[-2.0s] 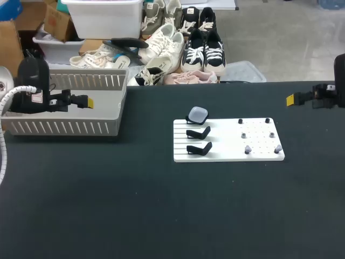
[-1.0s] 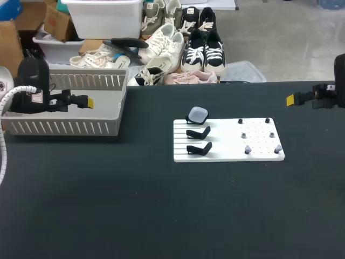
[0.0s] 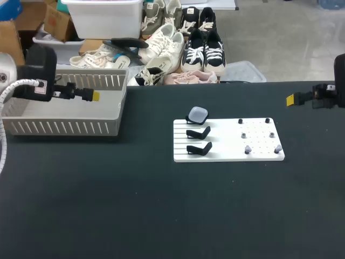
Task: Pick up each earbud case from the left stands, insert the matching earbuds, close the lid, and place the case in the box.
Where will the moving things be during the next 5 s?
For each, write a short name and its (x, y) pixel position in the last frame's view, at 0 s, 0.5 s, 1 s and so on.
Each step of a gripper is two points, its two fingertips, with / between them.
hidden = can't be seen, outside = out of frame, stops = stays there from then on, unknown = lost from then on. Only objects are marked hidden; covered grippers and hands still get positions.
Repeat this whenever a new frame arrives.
robot's left gripper: (74, 95)/(97, 98) (88, 64)/(104, 79) (104, 57)/(109, 78) (125, 75)/(123, 96) (146, 82)/(143, 102) (168, 91)/(165, 110) (177, 97)/(175, 114) (181, 103)/(181, 119) (187, 105)/(187, 123) (192, 105)/(192, 123) (193, 108)/(194, 122)

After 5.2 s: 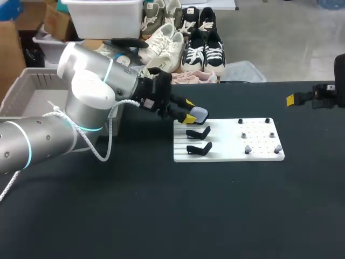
lavender earbud case: (198, 115) (198, 115) (198, 113) (195, 108) (189, 99) (183, 97) (179, 98) (178, 99) (181, 101) (195, 109) (197, 112)
robot's left gripper: (193, 108)/(194, 120) (195, 109)/(195, 120) (196, 110)/(196, 118) (193, 107)/(194, 112) (188, 97)/(187, 102) (182, 96)/(181, 102) (176, 98)/(176, 104) (176, 98)/(176, 104) (179, 100)/(179, 106) (193, 108)/(193, 114) (195, 111)/(196, 118)
robot's right gripper: (289, 102)/(313, 104) (289, 102)/(313, 104) (289, 102)/(313, 104) (289, 102)/(313, 104) (289, 102)/(313, 104) (289, 102)/(313, 104) (289, 102)/(313, 104) (289, 102)/(313, 104) (289, 102)/(313, 104) (289, 102)/(313, 104) (280, 103)/(303, 100)

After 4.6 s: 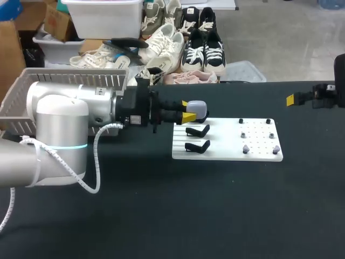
robot's right gripper: (289, 102)/(313, 104) (276, 103)/(299, 98) (255, 111)/(278, 100) (242, 114)/(265, 102) (217, 115)/(240, 102) (207, 119)/(231, 105) (202, 119)/(226, 105) (202, 119)/(226, 106) (203, 117)/(228, 104) (205, 105)/(230, 92) (232, 108)/(262, 94)

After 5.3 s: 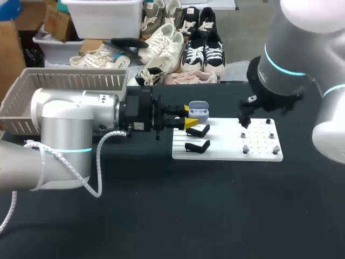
lavender earbud: (277, 149) (277, 149) (277, 149) (277, 149) (277, 149) (277, 149) (277, 149) (277, 149) (278, 147) (276, 144) (263, 141)
robot's right gripper: (247, 123)/(278, 111) (260, 143)/(293, 133) (266, 154)/(298, 143) (273, 153)/(291, 146) (272, 153)/(288, 147) (272, 153)/(285, 148) (273, 153)/(284, 149) (276, 152)/(280, 150) (275, 151)/(280, 149) (274, 146)/(279, 144) (260, 143)/(265, 141)

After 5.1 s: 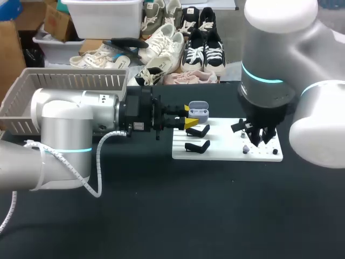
lavender earbud case: (198, 112) (198, 112) (198, 112) (198, 112) (198, 112) (201, 113) (204, 114) stops
lavender earbud: (261, 140) (260, 139) (247, 130) (236, 122) (234, 120) (226, 107) (217, 108) (214, 109) (212, 109) (210, 110) (209, 110)
robot's left gripper: (196, 114)/(197, 121) (196, 114)/(197, 121) (196, 114)/(197, 121) (196, 114)/(197, 121) (196, 114)/(197, 121) (198, 114)/(199, 122) (203, 115)/(204, 123) stops
robot's right gripper: (258, 142)/(264, 141) (257, 142)/(263, 141) (244, 135)/(250, 134) (235, 126)/(241, 126) (234, 123)/(240, 123) (225, 108)/(231, 110) (215, 110)/(221, 112) (215, 110)/(221, 112) (210, 109)/(216, 110) (209, 111)/(214, 113) (207, 110)/(213, 112)

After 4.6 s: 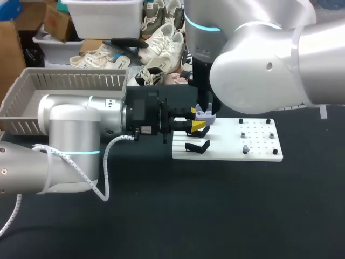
robot's right gripper: (208, 111)/(214, 112) (208, 110)/(213, 112) (208, 112)/(213, 114) (208, 114)/(213, 116) (206, 108)/(218, 113) (227, 115)/(245, 121) (242, 129)/(267, 136) (244, 141)/(262, 147) (242, 143)/(256, 150) (242, 145)/(255, 153) (242, 147)/(254, 153)

